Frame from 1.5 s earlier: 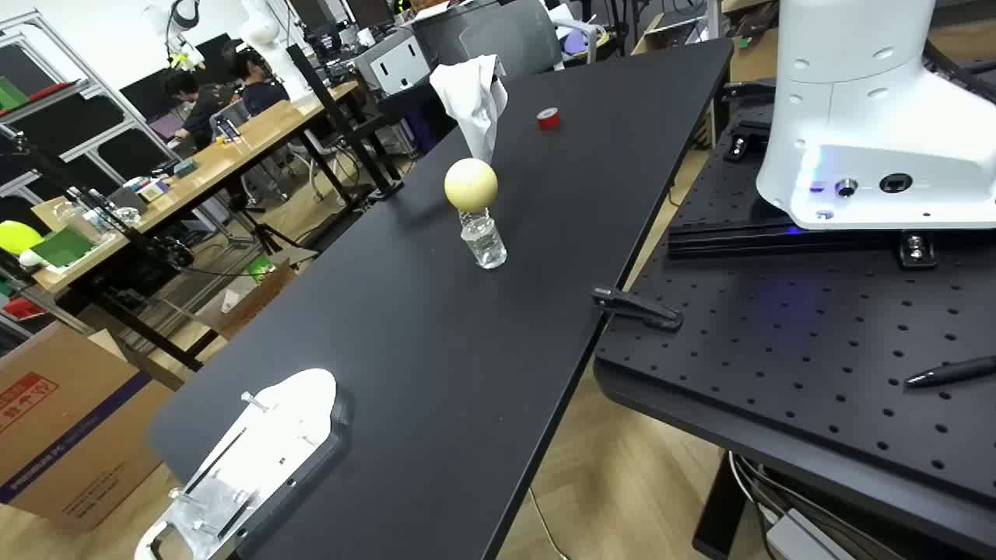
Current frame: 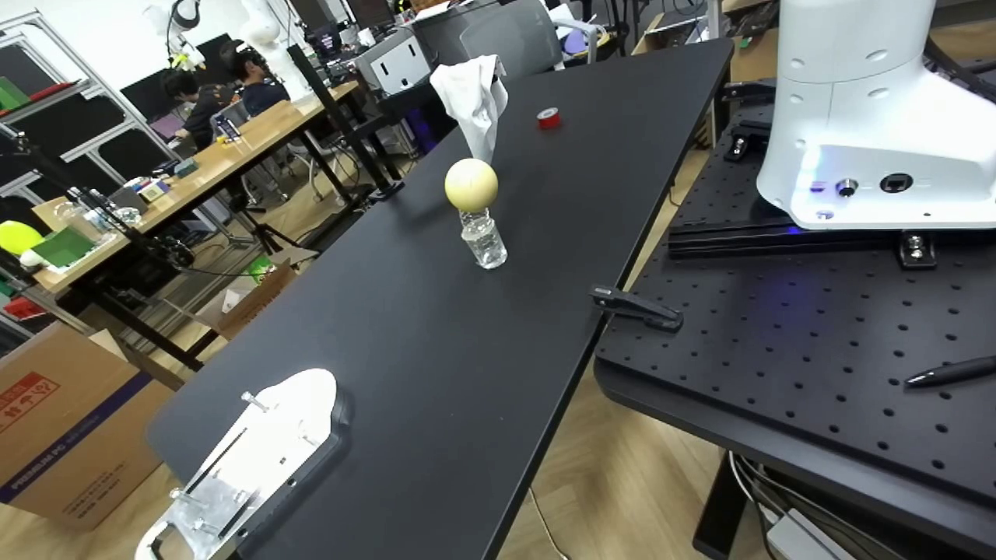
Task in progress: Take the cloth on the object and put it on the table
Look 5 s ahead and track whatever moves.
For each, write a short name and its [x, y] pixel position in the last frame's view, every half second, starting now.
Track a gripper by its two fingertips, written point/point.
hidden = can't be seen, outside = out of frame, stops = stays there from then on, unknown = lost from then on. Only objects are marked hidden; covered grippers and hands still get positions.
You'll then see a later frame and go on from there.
black robot gripper: outside outside outside outside [427, 69]/[457, 40] [438, 80]/[455, 61] [440, 81]/[446, 73] stops

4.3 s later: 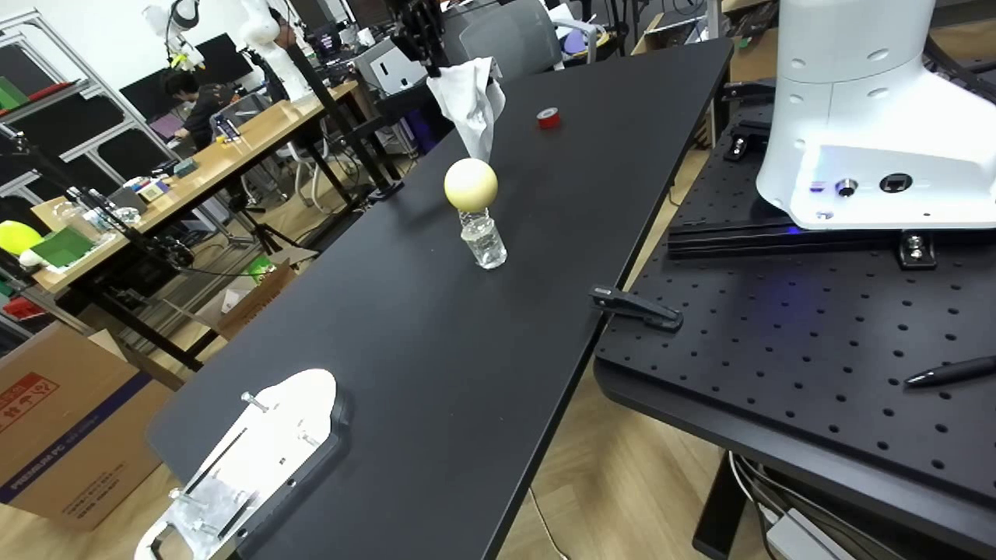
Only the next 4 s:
white cloth: [470, 103] [467, 101] [454, 70] [443, 38] [465, 27] [500, 34] [505, 76] [515, 121] [526, 145]
black robot gripper: [434, 76]/[442, 70] [436, 72]/[441, 69] outside outside outside outside [484, 23]/[491, 22] [468, 44]/[489, 41] [456, 47]/[490, 42]

